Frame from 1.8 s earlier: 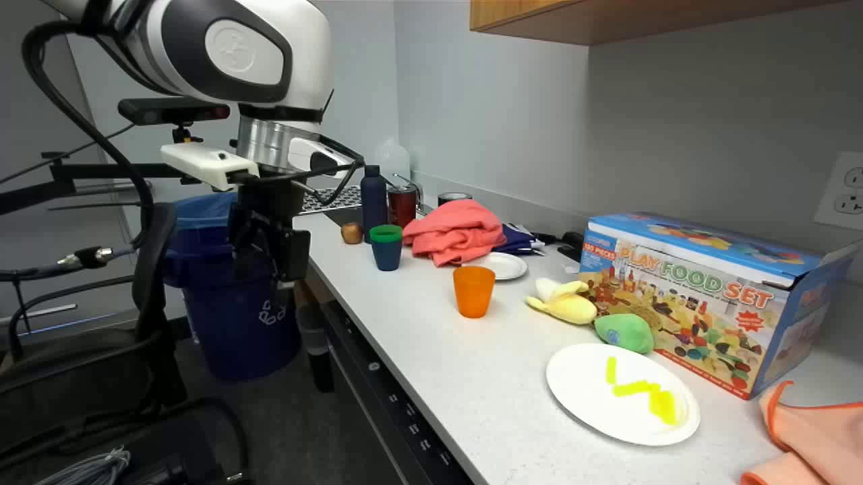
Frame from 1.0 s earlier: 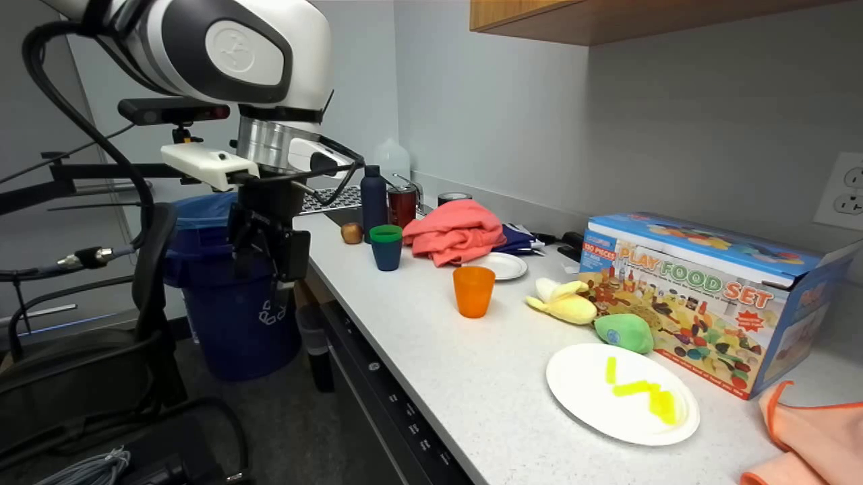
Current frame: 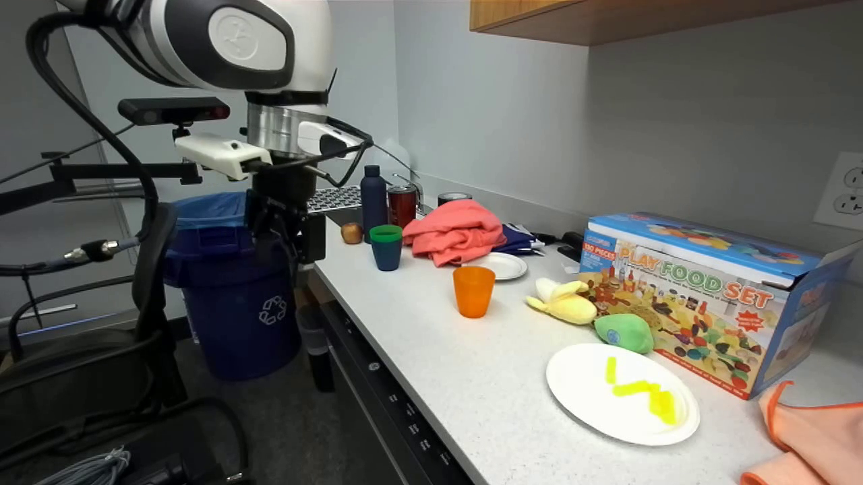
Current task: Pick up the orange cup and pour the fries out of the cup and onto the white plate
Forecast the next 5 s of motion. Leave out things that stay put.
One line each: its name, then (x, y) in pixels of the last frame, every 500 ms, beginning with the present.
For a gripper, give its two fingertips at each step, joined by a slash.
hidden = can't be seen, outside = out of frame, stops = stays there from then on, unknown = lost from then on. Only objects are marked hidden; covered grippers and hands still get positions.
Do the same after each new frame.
orange plastic cup: (473, 291) (473, 291) (473, 291) (473, 291) (473, 291) (473, 291) (473, 291) (473, 291) (473, 288) (476, 284) (490, 284)
gripper: (299, 285)/(265, 264) (344, 254)/(309, 238) (395, 239)/(362, 227) (409, 240)/(377, 227) (411, 241)/(379, 228) (441, 247)/(410, 231) (462, 260)/(431, 246) (470, 273)/(439, 260) (467, 275)/(443, 264) (464, 275)/(458, 272) (479, 271)/(478, 271)

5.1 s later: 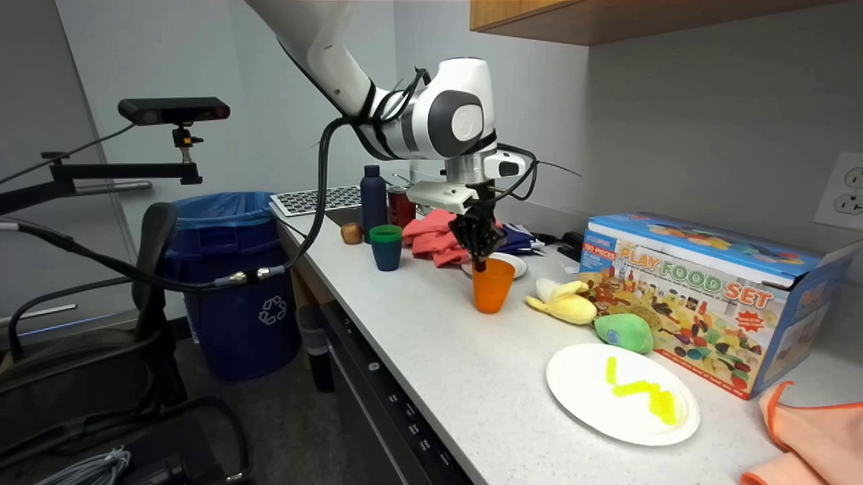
orange plastic cup: (492, 284) (515, 259) (543, 252) (577, 259) (589, 262) (589, 263) (589, 263) (589, 263) (574, 285) (586, 295) (580, 277)
gripper: (482, 270)/(480, 270) (503, 246)/(501, 246) (532, 236)/(530, 236) (567, 242)/(565, 241) (577, 242)/(576, 241) (577, 244)/(575, 243) (577, 244)/(575, 243) (577, 244)/(575, 243) (564, 264)/(563, 263) (585, 278)/(585, 277) (583, 255)/(584, 253)

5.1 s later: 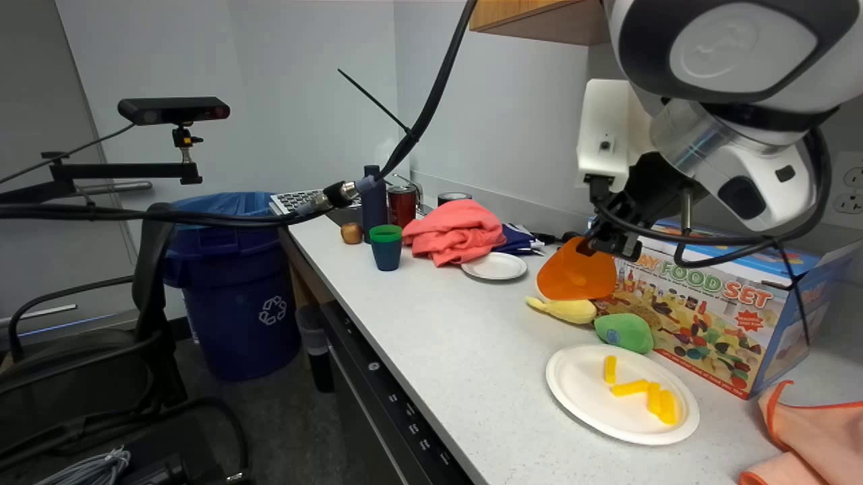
orange plastic cup: (578, 272) (580, 281) (574, 260) (585, 246) (596, 231) (601, 218) (585, 211) (583, 257) (599, 321) (591, 328) (574, 317)
yellow toy fries: hidden hidden hidden hidden hidden (611, 250) (615, 344) (616, 393) stops
gripper: (584, 256)/(584, 254) (591, 266)/(592, 264) (588, 248)/(589, 246) (602, 232)/(603, 230) (609, 224)/(610, 222) (626, 204)/(628, 202) (608, 194)/(609, 192) (596, 236)/(598, 233) (620, 318)/(620, 315) (597, 309)/(597, 307) (568, 279)/(567, 277)

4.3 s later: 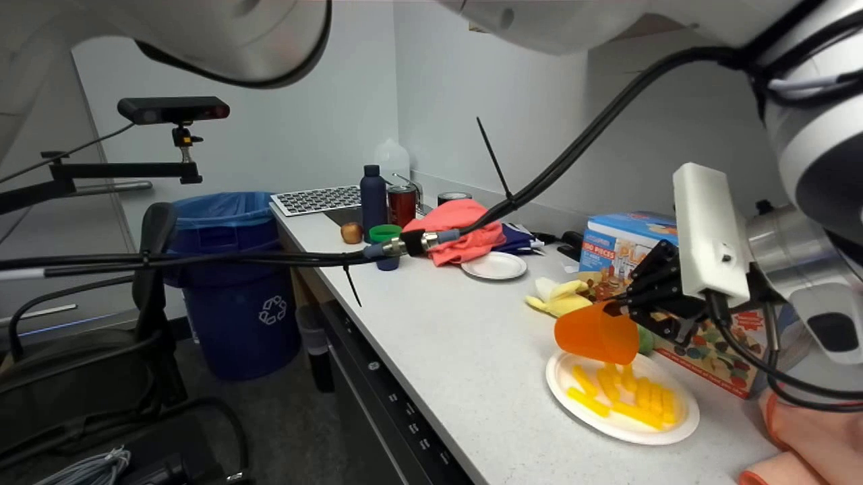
orange plastic cup: (599, 333) (582, 322) (566, 312) (549, 302) (532, 300) (515, 299) (515, 301) (505, 317) (491, 335) (462, 359) (462, 356)
gripper: (607, 317)/(607, 314) (579, 288)/(578, 287) (564, 282)/(563, 281) (534, 285)/(532, 284) (506, 281)/(504, 280) (501, 283)/(499, 283) (501, 285)/(500, 285) (510, 289)/(494, 282) (526, 290)/(487, 272) (533, 293)/(492, 273) (536, 293)/(494, 273)

